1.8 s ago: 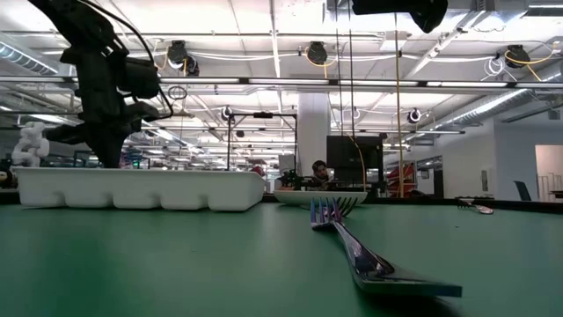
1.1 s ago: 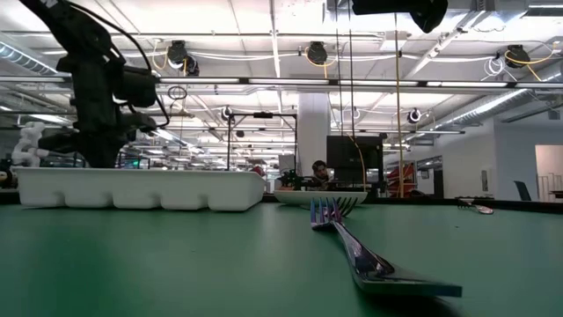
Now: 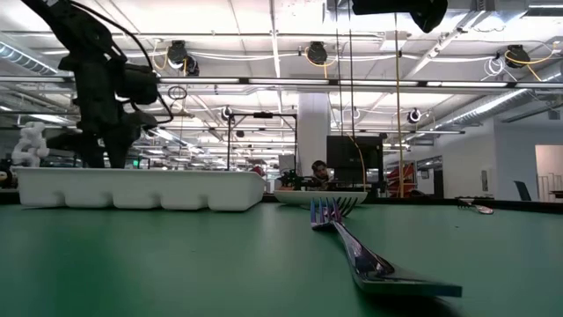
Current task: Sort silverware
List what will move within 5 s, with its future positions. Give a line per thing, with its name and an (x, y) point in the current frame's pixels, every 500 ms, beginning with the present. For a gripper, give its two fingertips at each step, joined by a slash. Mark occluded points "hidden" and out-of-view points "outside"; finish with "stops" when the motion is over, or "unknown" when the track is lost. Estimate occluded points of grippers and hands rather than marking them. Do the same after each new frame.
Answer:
iridescent metal fork: (475, 207) (475, 207) (475, 207) (475, 207) (475, 207) (475, 207) (475, 207) (476, 207) (480, 207) (476, 200) (444, 153)
robot's left gripper: (102, 182)/(117, 178) (133, 151)/(147, 146) (149, 138)/(159, 130) (207, 79)/(209, 61) (257, 76)/(254, 55) (282, 58)/(278, 35) (276, 52)/(269, 27) (275, 54)/(268, 30) (276, 54)/(269, 30) (276, 55)/(269, 30) outside
robot's right gripper: (354, 3)/(355, 10) (354, 4)/(355, 10) (357, 10)/(358, 17) (364, 17)/(364, 23) (424, 89)/(427, 92) (446, 124)/(452, 124) (457, 167)/(470, 165) (468, 204)/(482, 204) (468, 211)/(476, 211) (467, 210)/(468, 210) (406, 156)/(406, 156)

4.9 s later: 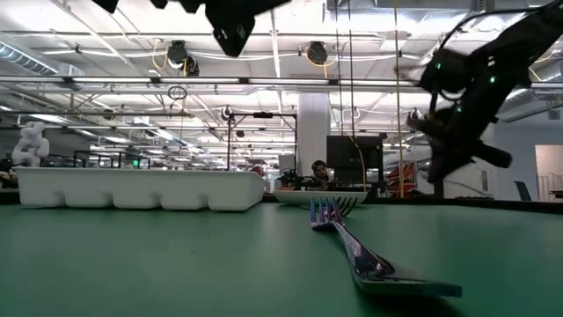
iridescent metal fork: (449, 182) (431, 72) (421, 5) hidden hidden hidden hidden hidden hidden hidden (259, 1)
robot's right gripper: (431, 182)/(431, 183) (371, 57)/(371, 57) outside outside outside outside outside outside outside outside outside

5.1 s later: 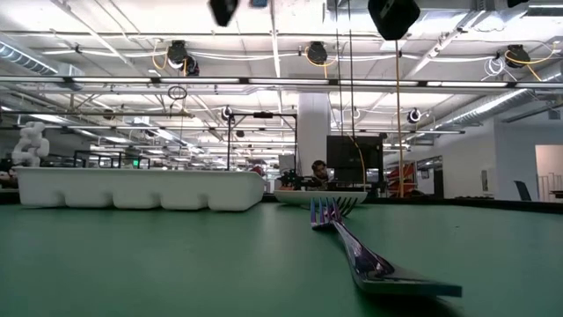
iridescent metal fork: (259, 1) (162, 86) (119, 130) (99, 170) hidden hidden hidden hidden hidden hidden hidden
robot's left gripper: outside (168, 90)/(168, 89) (126, 131)/(126, 131) (99, 173)/(99, 173) (92, 183)/(92, 183) (89, 186)/(92, 185) (96, 174)/(112, 170) (143, 139)/(154, 131) (213, 74)/(214, 56) (242, 48)/(221, 33) (319, 83)/(281, 84)
robot's right gripper: outside outside outside outside outside outside outside outside outside outside/(379, 26) (416, 46)/(404, 72)

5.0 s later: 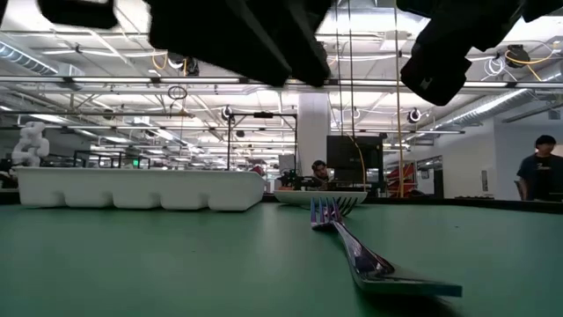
iridescent metal fork: (371, 253) (371, 253) (371, 253) (371, 253) (371, 253) (373, 262) (357, 257) (295, 228) (294, 194) (294, 161) (280, 129)
robot's left gripper: (319, 83)/(281, 84) (370, 117)/(364, 104) (339, 147)/(373, 121) (325, 153)/(362, 129) (303, 212)/(342, 195) (311, 252)/(352, 238) (303, 245)/(337, 239) (266, 226)/(291, 227) (238, 231)/(258, 234) (247, 229)/(249, 229) (259, 128)/(260, 128)
robot's right gripper: (416, 46)/(404, 72) (427, 65)/(416, 89) (436, 73)/(426, 98) (450, 88)/(437, 109) (444, 90)/(432, 111) (442, 91)/(431, 112) (442, 91)/(431, 112) (443, 92)/(433, 113) (443, 92)/(433, 113) (446, 97)/(436, 117) (450, 102)/(441, 121)

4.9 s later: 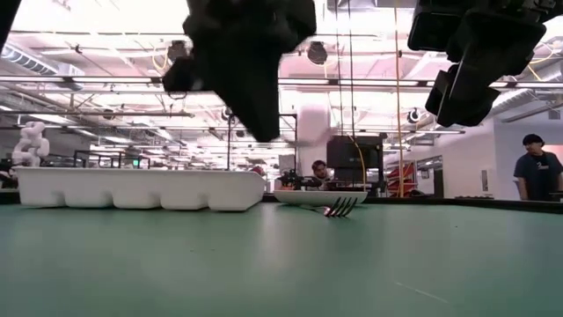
iridescent metal fork: (294, 135) (223, 108) (161, 103) (121, 139) hidden hidden hidden hidden hidden hidden hidden
robot's left gripper: (267, 145)/(267, 144) (216, 117)/(216, 117) (166, 108)/(166, 108) (130, 137)/(130, 137) (107, 168)/(107, 168) (102, 175)/(104, 175) (98, 175)/(108, 175) (156, 147)/(163, 144) (252, 65)/(253, 60) (308, 85)/(305, 85) (326, 172)/(317, 176)
robot's right gripper: (450, 102)/(441, 121) (450, 102)/(441, 122) (455, 107)/(445, 126) (452, 107)/(443, 125) (452, 107)/(442, 125) (447, 101)/(437, 120) (447, 101)/(437, 120) (447, 101)/(436, 120) (438, 104)/(429, 122) (436, 105)/(427, 122) (435, 109)/(424, 123)

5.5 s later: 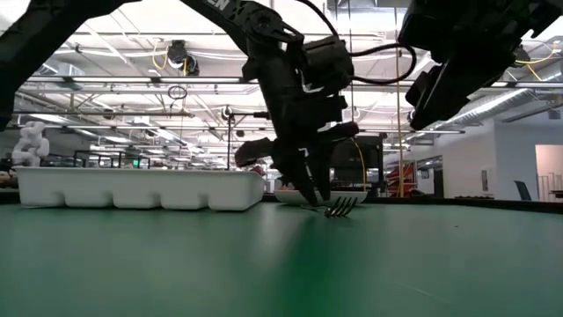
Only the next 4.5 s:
dark shiny metal fork: (330, 208) (332, 208) (343, 208) (354, 208) (359, 208) (357, 208) (356, 189) (341, 155) (298, 111) (258, 77)
robot's left gripper: (325, 200)/(313, 204) (324, 210)/(312, 214) (333, 208)/(320, 211) (362, 183)/(350, 186) (354, 211)/(342, 213) (344, 215)/(343, 215) (363, 187)/(363, 187) (330, 166)/(330, 166) (312, 92)/(312, 92) (244, 80)/(244, 80)
robot's right gripper: (425, 113)/(414, 125) (417, 113)/(408, 125) (413, 117)/(406, 128) (417, 119)/(409, 130) (422, 120)/(414, 132) (424, 122)/(416, 134) (425, 124)/(418, 135) (440, 125)/(431, 138) (441, 117)/(431, 127) (445, 119)/(436, 129)

